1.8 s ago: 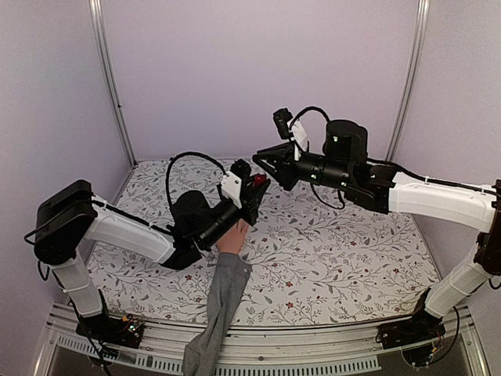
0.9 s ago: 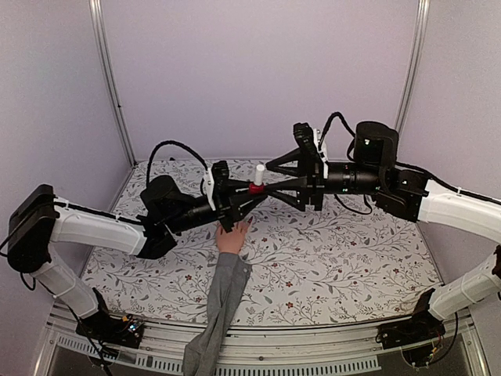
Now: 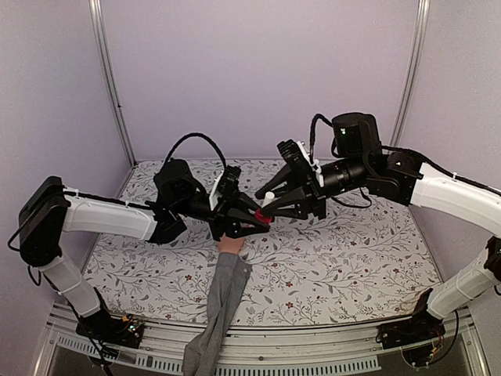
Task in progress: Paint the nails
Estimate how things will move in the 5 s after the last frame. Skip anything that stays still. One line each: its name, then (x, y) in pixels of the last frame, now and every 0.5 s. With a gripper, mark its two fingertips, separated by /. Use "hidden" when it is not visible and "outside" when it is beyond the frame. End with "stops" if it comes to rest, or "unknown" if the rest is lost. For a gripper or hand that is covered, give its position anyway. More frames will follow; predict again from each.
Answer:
red nail polish bottle: (263, 217) (262, 217) (258, 205) (255, 196) (251, 187) (249, 180) (252, 182) (255, 197) (263, 215) (262, 213) (258, 200)
white nail polish brush cap: (268, 201) (268, 201) (263, 189) (259, 179) (255, 171) (254, 164) (257, 168) (258, 184) (268, 201) (267, 198) (261, 186)
robot's left gripper: (272, 220)/(269, 227) (271, 219)/(268, 226) (267, 205)/(266, 212) (259, 186)/(261, 193) (253, 180)/(258, 185) (252, 177)/(258, 182) (255, 179)/(260, 185) (266, 199)/(266, 207) (272, 219)/(270, 226) (271, 217)/(269, 224) (265, 201)/(265, 208)
robot's right gripper: (262, 212)/(257, 197) (260, 209)/(258, 203) (254, 198)/(254, 192) (247, 179)/(248, 175) (245, 171)/(247, 169) (246, 171)/(250, 167) (252, 185)/(264, 170) (264, 199)/(264, 177) (265, 206)/(262, 192) (262, 206)/(261, 200) (255, 191)/(255, 186)

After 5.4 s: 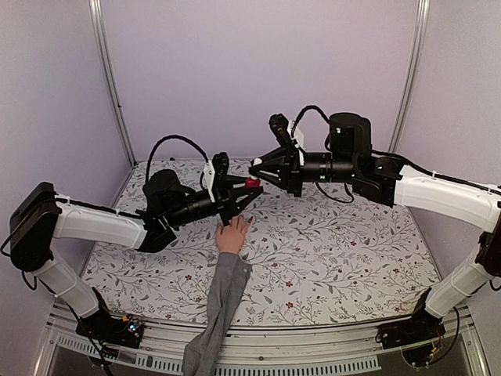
red nail polish bottle: (252, 183) (250, 176) (250, 174) (255, 177) (260, 198) (262, 213) (262, 219) (259, 213) (255, 197) (251, 178) (250, 168)
white nail polish brush cap: (256, 168) (254, 161) (254, 158) (260, 163) (265, 184) (268, 199) (267, 205) (263, 200) (258, 183) (254, 164) (254, 154)
robot's left gripper: (258, 181)/(261, 187) (254, 174)/(260, 178) (253, 171)/(259, 176) (261, 173)/(265, 179) (268, 200)/(267, 208) (272, 221)/(269, 228) (271, 222)/(267, 229) (268, 215)/(265, 222) (262, 195)/(262, 202) (255, 172)/(259, 177) (254, 165)/(259, 169)
robot's right gripper: (250, 171)/(251, 167) (248, 163)/(251, 160) (248, 160)/(252, 157) (256, 182)/(265, 167) (267, 206)/(266, 181) (272, 217)/(266, 193) (269, 212)/(265, 202) (263, 205)/(261, 200) (257, 187)/(257, 183) (250, 164)/(252, 161) (251, 157)/(253, 155)

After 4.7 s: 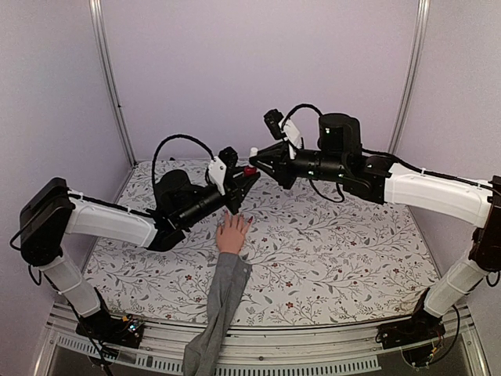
red nail polish bottle: (250, 171) (250, 169) (253, 175) (256, 191) (258, 212) (260, 216) (258, 204) (252, 183) (253, 178) (255, 179) (255, 190)
white nail polish brush cap: (253, 157) (255, 154) (257, 161) (262, 178) (266, 199) (265, 203) (262, 191) (256, 169) (257, 163) (259, 164) (258, 176)
robot's left gripper: (254, 169)/(259, 174) (253, 164)/(259, 169) (256, 171)/(261, 177) (263, 192)/(263, 200) (269, 215)/(266, 223) (268, 218)/(265, 225) (265, 208)/(264, 216) (259, 182)/(261, 189) (257, 175)/(262, 180) stops
robot's right gripper: (250, 162)/(252, 159) (251, 157)/(253, 155) (249, 174)/(258, 165) (257, 204)/(259, 183) (263, 214)/(261, 196) (261, 211)/(260, 203) (257, 201)/(256, 196) (250, 174)/(251, 170) (250, 166)/(253, 163) (252, 167)/(257, 163) (257, 182)/(269, 164)

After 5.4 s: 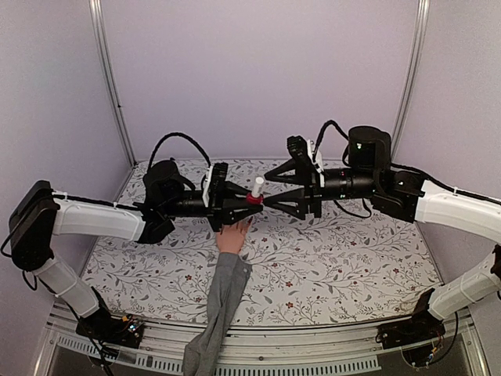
red nail polish bottle: (254, 199) (254, 214) (254, 215) (253, 206) (251, 186) (251, 174) (253, 172) (258, 183) (258, 193) (258, 202) (258, 205)
white nail polish brush cap: (258, 186) (259, 202) (259, 203) (256, 193) (254, 172) (253, 159) (255, 158) (263, 169) (263, 179) (262, 189) (261, 192)
robot's left gripper: (262, 199)/(261, 206) (265, 216)/(261, 223) (264, 218)/(261, 225) (264, 209)/(261, 217) (259, 188)/(260, 195) (257, 173)/(261, 178) (257, 170)/(263, 174) (263, 179)/(267, 185) (266, 205)/(265, 212) (267, 214)/(265, 221) (266, 207)/(265, 214)
robot's right gripper: (265, 201)/(266, 177) (264, 214)/(260, 189) (259, 212)/(257, 202) (255, 201)/(255, 197) (252, 182)/(253, 178) (250, 166)/(252, 163) (252, 163)/(255, 161) (256, 174)/(268, 163) (260, 208)/(261, 188) (261, 211)/(259, 199) (258, 200)/(257, 195)

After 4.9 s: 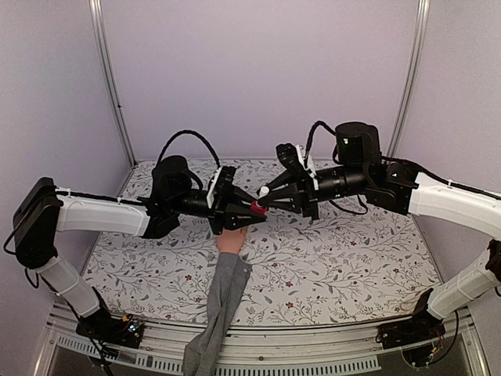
red nail polish bottle: (258, 208) (255, 195) (254, 182) (254, 174) (256, 173) (251, 184) (251, 199) (253, 208) (254, 208) (255, 205) (255, 194)
white nail polish brush cap: (262, 196) (259, 182) (257, 169) (258, 160) (260, 159) (254, 172) (254, 187) (256, 196) (258, 196) (258, 193) (258, 181)
robot's left gripper: (267, 209)/(265, 217) (263, 193)/(263, 200) (260, 178)/(263, 184) (259, 171)/(264, 177) (261, 169)/(266, 174) (253, 178)/(256, 184) (261, 206)/(259, 214) (263, 209)/(260, 216) (264, 209)/(261, 217) (265, 207)/(263, 214) (262, 193)/(262, 200)
robot's right gripper: (258, 202)/(258, 196) (254, 187)/(255, 182) (252, 171)/(254, 167) (253, 164)/(255, 161) (252, 164)/(259, 158) (258, 183)/(267, 164) (262, 208)/(261, 184) (259, 211)/(257, 192) (258, 207)/(256, 195) (257, 199)/(256, 195) (255, 187)/(256, 183)

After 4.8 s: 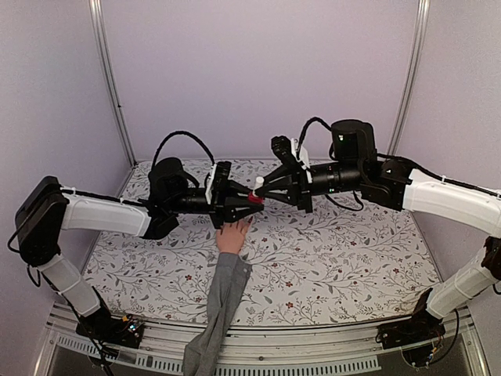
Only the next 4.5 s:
red nail polish bottle: (255, 199) (254, 184) (255, 175) (257, 180) (259, 185) (263, 198) (266, 206) (265, 199) (260, 187) (261, 181)
white nail polish brush cap: (258, 186) (257, 171) (258, 162) (262, 166) (265, 171) (270, 186) (272, 195) (269, 189) (266, 176) (267, 169)
robot's left gripper: (263, 198)/(263, 206) (261, 183)/(262, 190) (260, 173)/(264, 179) (261, 167)/(267, 171) (267, 175)/(272, 181) (273, 202)/(273, 210) (274, 207)/(274, 215) (271, 197)/(272, 204) (264, 182)/(268, 189) (263, 177)/(268, 183)
robot's right gripper: (256, 192)/(256, 188) (254, 177)/(255, 173) (255, 167)/(257, 164) (259, 160)/(261, 158) (257, 175)/(266, 166) (261, 189)/(265, 172) (259, 196)/(259, 189) (257, 187)/(257, 182) (253, 171)/(254, 167) (255, 165)/(257, 163)

